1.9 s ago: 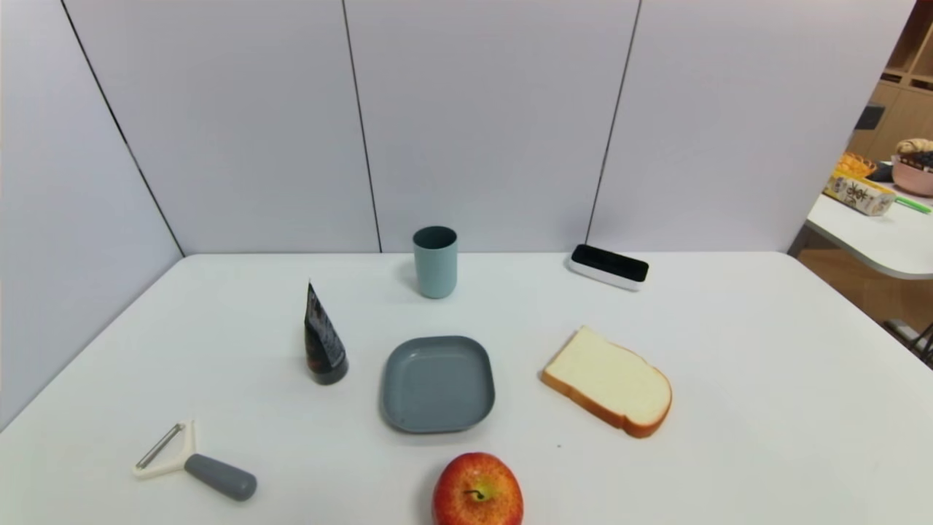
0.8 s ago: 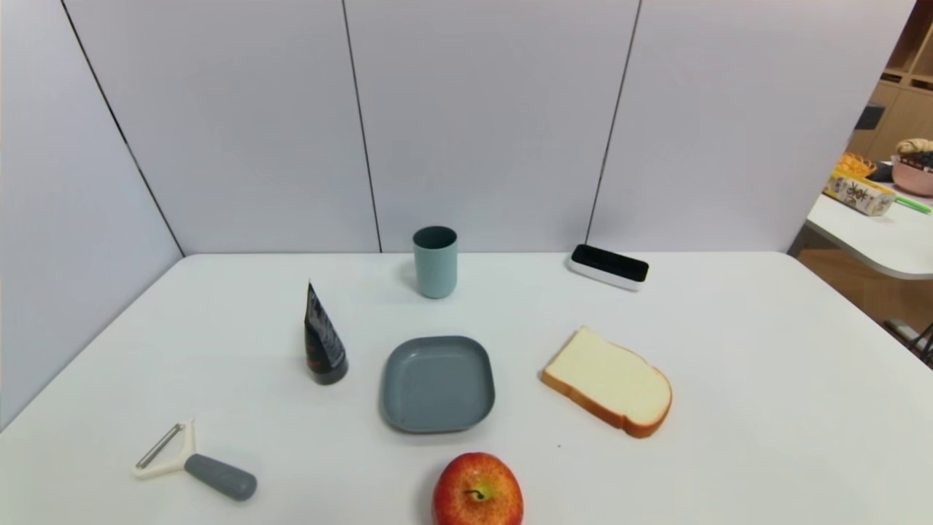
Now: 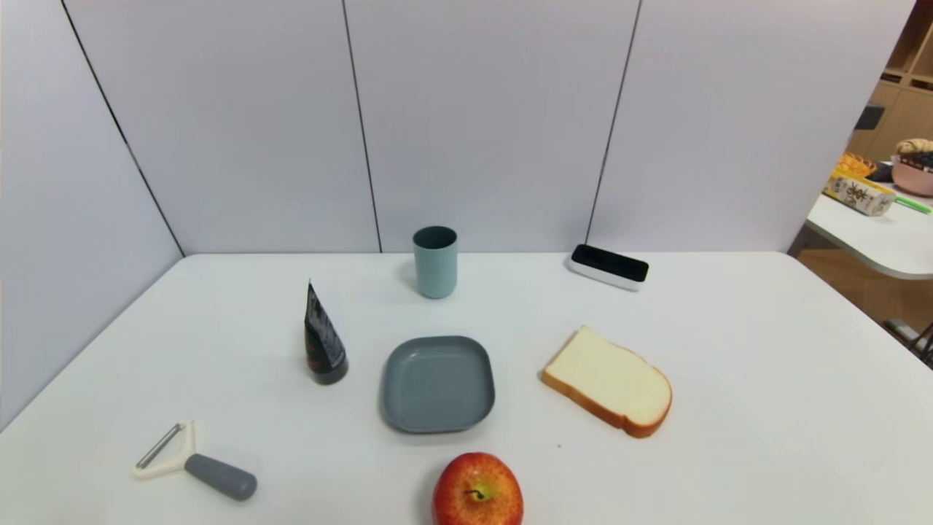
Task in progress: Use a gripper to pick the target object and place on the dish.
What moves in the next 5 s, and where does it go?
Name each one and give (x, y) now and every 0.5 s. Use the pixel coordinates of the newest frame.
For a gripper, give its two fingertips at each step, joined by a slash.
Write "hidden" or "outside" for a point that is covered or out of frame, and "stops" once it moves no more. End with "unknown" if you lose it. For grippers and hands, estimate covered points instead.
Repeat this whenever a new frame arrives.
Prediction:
robot's left gripper: outside outside outside (266, 71)/(335, 98) (336, 138)/(393, 160) (386, 191)/(438, 210) (392, 211)/(442, 231) (385, 210)/(436, 231) (383, 209)/(434, 229) (387, 216)/(437, 237) (390, 223)/(439, 244)

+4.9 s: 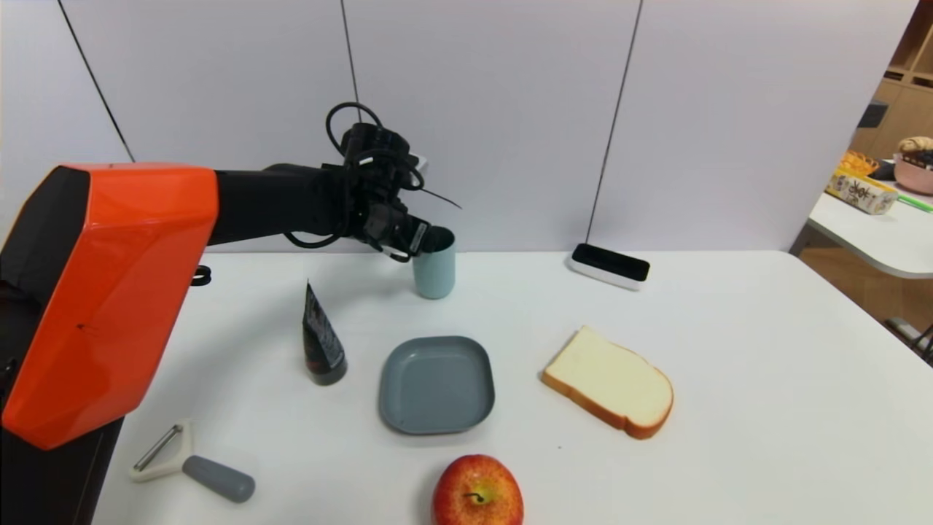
light teal cup: (433, 262) (435, 261) (437, 260) (434, 249) (428, 230) (415, 208) (381, 219) (384, 267) (403, 327) (421, 354) (437, 358)
robot's left gripper: (389, 221)/(439, 242) (392, 227)/(440, 247) (400, 233)/(435, 247) (416, 242)/(417, 243) (415, 238)/(416, 238) (390, 195)/(392, 196) (347, 197)/(350, 198) (341, 247)/(343, 248) (387, 294)/(389, 296) (383, 333)/(385, 335) (414, 325)/(416, 327)

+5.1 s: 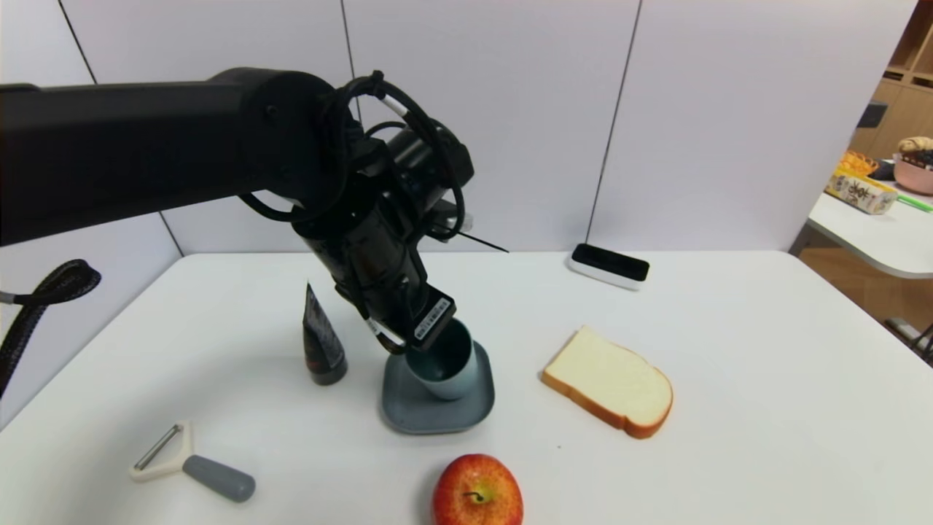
light teal cup: (442, 359) (453, 356) (443, 357) (428, 360) (432, 351) (430, 348) stops
robot's left gripper: (419, 328)/(421, 330) (429, 335)/(431, 337) (419, 335)/(421, 336) (404, 333)/(406, 334) (387, 320)/(422, 343) (382, 296)/(437, 328) (384, 199)/(454, 224) (328, 138)/(413, 146) (82, 77)/(200, 71) outside/(19, 152) outside

